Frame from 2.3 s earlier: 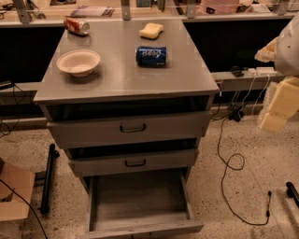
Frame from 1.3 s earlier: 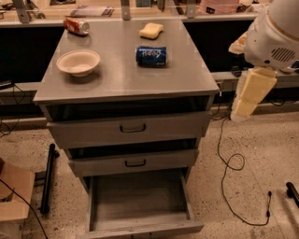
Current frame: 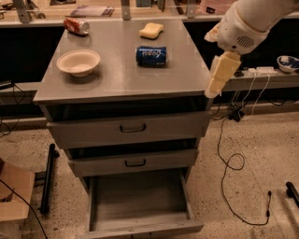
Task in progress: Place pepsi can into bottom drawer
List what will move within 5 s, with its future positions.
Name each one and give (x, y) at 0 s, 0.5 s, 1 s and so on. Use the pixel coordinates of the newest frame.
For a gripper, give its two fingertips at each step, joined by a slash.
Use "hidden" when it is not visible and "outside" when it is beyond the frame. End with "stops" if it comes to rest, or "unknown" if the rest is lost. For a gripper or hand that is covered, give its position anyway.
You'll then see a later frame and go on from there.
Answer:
blue pepsi can: (151, 56) (151, 56) (151, 56) (151, 56) (151, 56) (151, 56) (151, 56) (150, 61) (149, 62) (147, 62) (143, 63)
robot gripper: (208, 96)/(205, 38) (192, 90)/(189, 37) (176, 84)/(173, 36) (165, 79)/(164, 35) (156, 78)/(155, 36) (151, 79)/(151, 38) (146, 75)/(148, 42) (145, 70)/(144, 48) (143, 68)/(142, 50) (142, 69)/(140, 50) (139, 71)/(135, 52)

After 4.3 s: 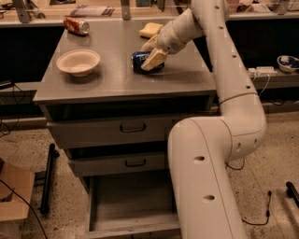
blue pepsi can: (148, 62) (144, 63) (146, 62) (148, 61) (146, 64) (144, 70) (145, 89) (146, 117) (150, 155) (151, 171) (148, 179)
robot gripper: (143, 69)/(141, 50) (140, 70)/(137, 51) (143, 70)/(137, 50) (145, 70)/(138, 47) (143, 74)/(135, 51) (142, 80)/(133, 57) (141, 99)/(134, 74) (140, 128)/(136, 102) (143, 165)/(142, 142) (144, 180)/(144, 158) (141, 187)/(142, 167)

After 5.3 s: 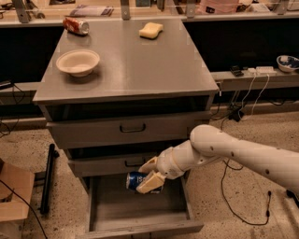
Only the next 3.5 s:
blue pepsi can: (145, 183) (137, 193) (135, 200) (132, 204) (126, 206) (121, 209) (120, 212) (120, 216)
robot gripper: (138, 190)/(139, 171) (131, 199)/(132, 182) (129, 205)/(131, 189) (127, 209)/(129, 194) (121, 211)/(123, 197) (116, 213)/(119, 200) (114, 216)/(117, 204) (114, 219)/(117, 207)

